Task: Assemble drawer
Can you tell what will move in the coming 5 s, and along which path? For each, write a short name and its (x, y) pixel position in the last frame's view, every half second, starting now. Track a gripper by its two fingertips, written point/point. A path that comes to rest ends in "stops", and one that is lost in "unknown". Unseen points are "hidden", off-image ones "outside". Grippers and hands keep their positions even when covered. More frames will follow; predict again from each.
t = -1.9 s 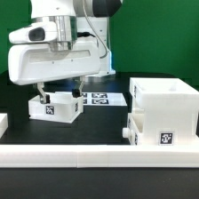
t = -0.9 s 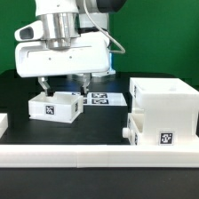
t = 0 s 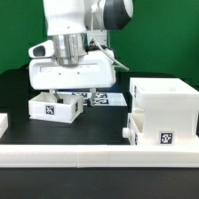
small white drawer with knob: (56, 107) (56, 107) (58, 107) (63, 103) (68, 100) (75, 101) (83, 103) (91, 105) (102, 107) (111, 109) (113, 110)
gripper: (62, 107)/(87, 107) (69, 111)/(85, 111) (78, 111)/(80, 111) (88, 103)/(90, 103) (92, 98)/(94, 97) (92, 100)/(94, 100) (92, 101)/(93, 101) (93, 103)/(94, 102) (93, 105)/(93, 104) (100, 107)/(100, 107) (100, 107)/(100, 106)

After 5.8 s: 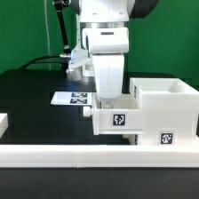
small white drawer with knob: (117, 113) (117, 113) (116, 113) (118, 113) (120, 113) (120, 114) (120, 114) (120, 114) (120, 114) (120, 114) (129, 113)
gripper: (105, 110)/(105, 109) (105, 110)/(105, 109) (105, 111)/(105, 110) (106, 112)/(106, 111) (108, 111)/(108, 111) (109, 111)/(109, 111) (111, 112)/(108, 105) (102, 89)/(99, 82) (75, 102)/(74, 93) (79, 122)/(78, 109) (98, 124)/(95, 110)

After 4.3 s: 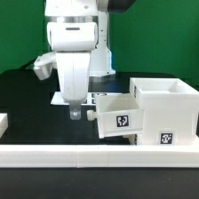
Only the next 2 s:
small white drawer with knob: (120, 114) (122, 113) (141, 112) (148, 112) (156, 112)
gripper: (75, 115)/(74, 103) (91, 124)/(89, 111) (112, 122)/(108, 109) (129, 121)/(124, 108) (107, 120)/(103, 106)

